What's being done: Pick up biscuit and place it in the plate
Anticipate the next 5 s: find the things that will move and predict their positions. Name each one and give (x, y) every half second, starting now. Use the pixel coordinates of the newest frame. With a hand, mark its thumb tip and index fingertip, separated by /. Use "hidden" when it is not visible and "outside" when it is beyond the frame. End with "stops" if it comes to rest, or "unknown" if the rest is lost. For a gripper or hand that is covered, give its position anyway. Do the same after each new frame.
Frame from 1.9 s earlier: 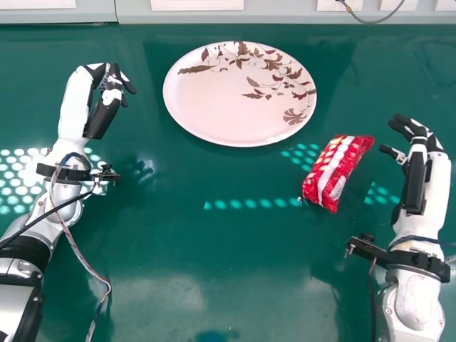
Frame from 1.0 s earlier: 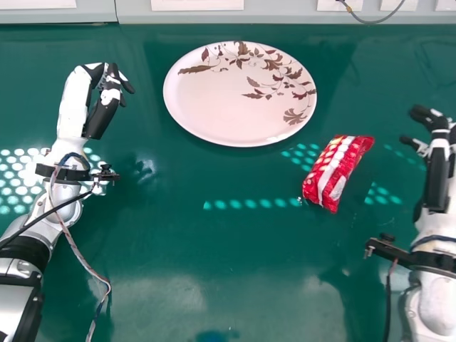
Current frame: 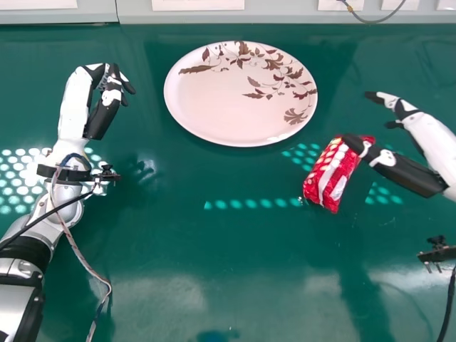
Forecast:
right robot hand: (344, 138)/(366, 94) (324, 169)/(343, 115) (326, 169)/(343, 112) (328, 174)/(336, 113) (331, 182)/(325, 117) (334, 189)/(313, 121) (337, 195)/(309, 126) (339, 200)/(310, 132) (338, 205)/(309, 140) (333, 210)/(307, 150) (331, 214)/(305, 157)

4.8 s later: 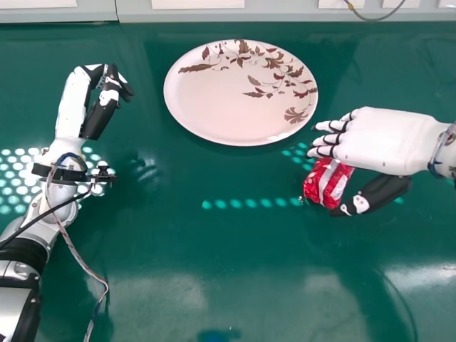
red biscuit packet: (335, 171) (335, 171) (335, 171) (336, 171) (338, 170) (338, 168) (336, 166) (333, 164) (328, 157) (324, 150) (327, 141)
left robot hand: (113, 66)/(116, 74) (110, 65)/(113, 73) (107, 65)/(111, 72) (105, 64)/(109, 72) (104, 63)/(107, 71) (98, 62)/(101, 70) (88, 61)/(92, 69) (81, 57)/(84, 65) (71, 53)/(75, 61) (65, 49)/(70, 57) (65, 46)/(70, 54)
right robot hand: (331, 213)/(306, 156) (331, 216)/(305, 157) (332, 219)/(303, 159) (333, 218)/(304, 157) (335, 213)/(307, 152) (336, 205)/(309, 147) (333, 197)/(308, 144) (319, 193)/(305, 145) (303, 173)/(303, 134) (291, 157)/(301, 125) (292, 145)/(304, 112)

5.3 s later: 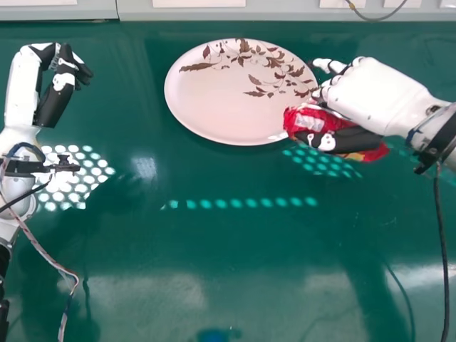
red biscuit packet: (333, 133) (330, 93) (299, 80) (275, 76) (270, 78) (263, 80) (257, 82) (252, 86) stops
left robot hand: (66, 46)/(70, 53) (76, 50)/(79, 57) (81, 51)/(84, 58) (85, 52)/(88, 59) (91, 55)/(95, 62) (105, 60)/(106, 64) (115, 65)/(113, 65) (118, 67)/(116, 67) (125, 68)/(122, 68) (141, 67)/(136, 67) (145, 65)/(140, 66)
right robot hand: (296, 135)/(312, 99) (292, 93)/(310, 53) (265, 76)/(282, 41) (245, 70)/(261, 40) (242, 73)/(258, 44) (235, 76)/(250, 47) (232, 70)/(250, 36) (231, 54)/(258, 10) (262, 14)/(297, 0) (341, 0)/(356, 0) (387, 2)/(368, 0)

